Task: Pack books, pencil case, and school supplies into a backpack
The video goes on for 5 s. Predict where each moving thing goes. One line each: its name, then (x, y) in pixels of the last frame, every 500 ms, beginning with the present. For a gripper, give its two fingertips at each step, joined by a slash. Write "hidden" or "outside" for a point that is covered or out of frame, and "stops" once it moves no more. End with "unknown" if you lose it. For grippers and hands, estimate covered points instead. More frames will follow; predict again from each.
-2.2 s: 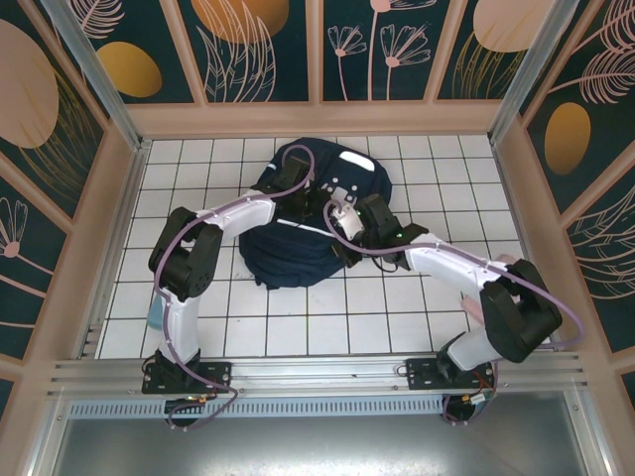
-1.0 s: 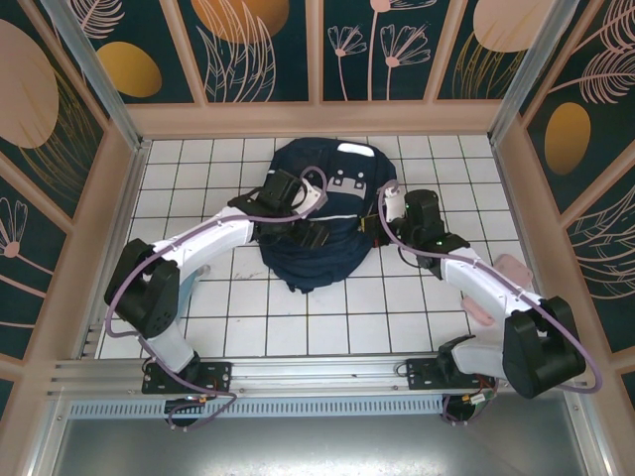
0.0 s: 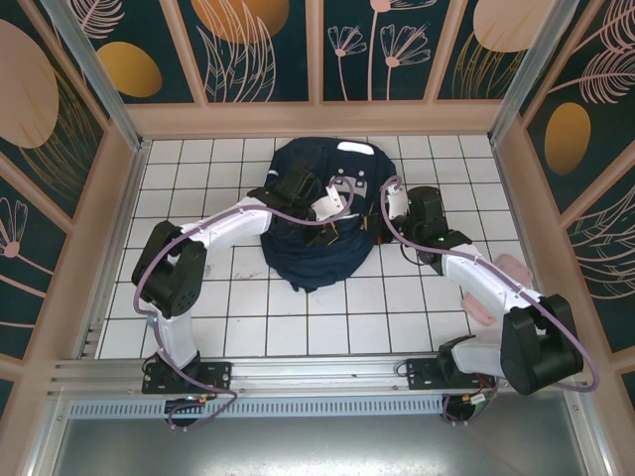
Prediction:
left gripper: (335, 237)/(329, 243) (337, 227)/(332, 231) (338, 215)/(334, 219) (336, 199)/(332, 203) (340, 191)/(336, 196) (342, 185)/(338, 190) (342, 182)/(338, 187) (340, 184)/(336, 189) (323, 165)/(320, 185) (292, 201)/(290, 209) (295, 231)/(292, 238)
right gripper: (363, 220)/(363, 225) (351, 225)/(352, 230) (336, 231)/(338, 235) (311, 238)/(313, 242) (289, 245)/(291, 250) (282, 246)/(284, 252) (327, 224)/(328, 237) (351, 194)/(365, 221) (347, 187)/(363, 222) (329, 206)/(344, 237) (343, 201)/(357, 227)

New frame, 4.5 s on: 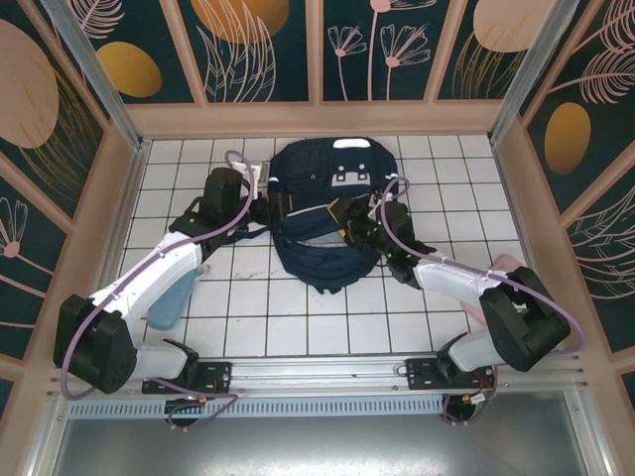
pink pencil case: (496, 290) (496, 290) (496, 290) (496, 290) (496, 290) (496, 290) (496, 290) (496, 290) (496, 290) (496, 290) (475, 276)
left gripper: (292, 201)/(290, 209) (295, 231)/(292, 238) (302, 242)/(298, 250) (305, 239)/(301, 246) (305, 236)/(302, 242) (293, 223)/(290, 228) (277, 221)/(275, 227) (264, 221)/(262, 228) (263, 215)/(262, 223) (261, 198)/(263, 208) (267, 197)/(268, 208)
right gripper: (329, 206)/(344, 237) (343, 201)/(357, 227) (349, 194)/(361, 217) (351, 191)/(360, 211) (351, 189)/(360, 209) (356, 189)/(366, 210) (348, 183)/(360, 206) (347, 182)/(361, 204) (397, 209)/(405, 224) (470, 246)/(478, 261) (446, 242)/(454, 255)

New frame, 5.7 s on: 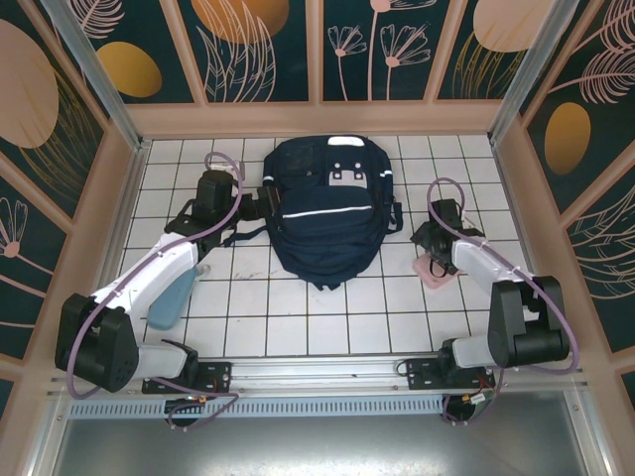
pink pencil case: (446, 257) (430, 260) (414, 263) (398, 267) (398, 267) (398, 267) (399, 266) (400, 261) (403, 257) (414, 241) (410, 234)
left gripper: (275, 195)/(275, 208) (301, 201)/(300, 214) (326, 207)/(325, 219) (352, 213)/(350, 224) (383, 242)/(379, 252) (390, 256)/(386, 265) (390, 258)/(386, 267) (387, 258)/(383, 267) (389, 259)/(385, 268) (383, 222)/(379, 234) (356, 232)/(348, 243)
right gripper: (413, 237)/(421, 247) (405, 241)/(413, 251) (397, 245)/(405, 254) (389, 249)/(397, 258) (405, 247)/(426, 269) (403, 251)/(426, 278) (399, 253)/(421, 280) (396, 250)/(416, 275) (403, 254)/(416, 271) (413, 241)/(423, 255) (409, 234)/(420, 247)

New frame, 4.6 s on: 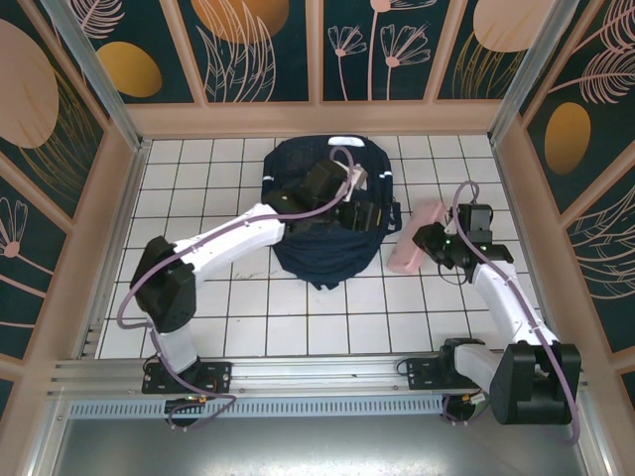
pink pencil case: (417, 237) (408, 233) (407, 233) (397, 234) (374, 226) (346, 212) hidden hidden hidden hidden hidden
left gripper: (381, 213)/(377, 225) (350, 237)/(341, 248) (344, 240)/(334, 247) (338, 231)/(332, 235) (332, 224)/(327, 227) (325, 218)/(320, 221) (321, 214)/(316, 217) (319, 212)/(314, 215) (320, 211)/(316, 214) (325, 209)/(320, 213) (317, 185)/(314, 200)
right gripper: (415, 237)/(425, 251) (408, 233)/(419, 246) (408, 233)/(419, 246) (399, 234)/(410, 247) (378, 226)/(389, 239) (353, 212)/(361, 225) (330, 198)/(338, 211) (324, 198)/(333, 213) (339, 205)/(347, 229) (369, 213)/(372, 249) (363, 202)/(376, 235)

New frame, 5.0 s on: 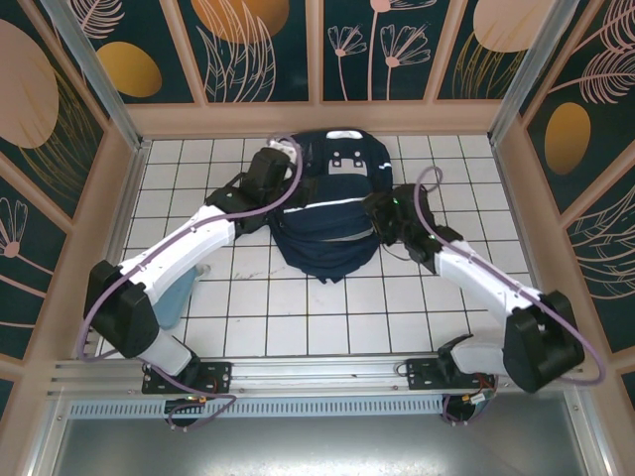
navy backpack: (328, 201) (328, 200) (331, 199) (347, 194) (355, 192) stops
left gripper: (317, 185)/(314, 200) (292, 190)/(291, 207) (293, 194)/(292, 211) (309, 211)/(305, 224) (319, 221)/(314, 230) (326, 222)/(320, 232) (334, 223)/(328, 232) (338, 230)/(332, 238) (335, 225)/(331, 235) (323, 193)/(322, 206) (316, 179)/(319, 189)
right gripper: (363, 202)/(376, 235) (336, 212)/(350, 241) (349, 217)/(357, 234) (389, 203)/(395, 213) (390, 195)/(401, 212) (371, 198)/(389, 223) (364, 201)/(382, 226) (363, 202)/(381, 226) (359, 206)/(377, 229) (349, 216)/(368, 238) (339, 227)/(357, 245)

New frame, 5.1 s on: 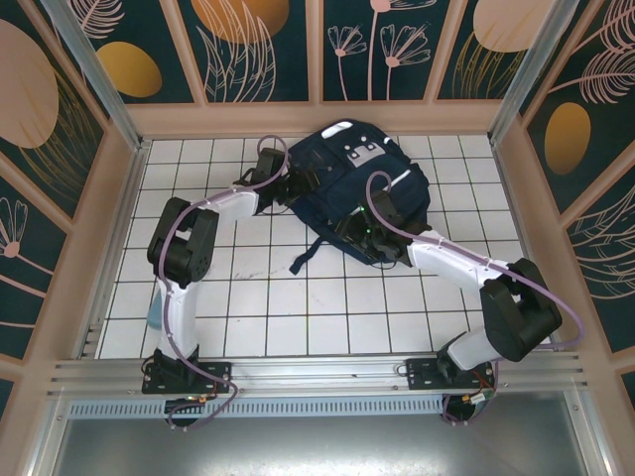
navy backpack: (357, 192) (355, 192) (321, 189) (321, 189) (321, 189) (321, 190) (320, 190) (317, 192) (315, 191) stops
left gripper: (315, 176)/(319, 185) (305, 180)/(308, 186) (279, 193)/(282, 198) (278, 193)/(281, 198) (278, 193)/(281, 198) (277, 193)/(280, 198) (276, 193)/(279, 198) (272, 192)/(275, 197) (268, 191)/(271, 196) (264, 189)/(267, 195) (262, 188)/(265, 194)
right gripper: (337, 229)/(354, 247) (345, 236)/(352, 244) (340, 228)/(345, 234) (316, 233)/(321, 241) (300, 240)/(306, 247) (303, 242)/(308, 248) (308, 245)/(312, 249) (346, 233)/(350, 237) (342, 234)/(346, 239) (338, 235)/(343, 240) (335, 235)/(340, 241)

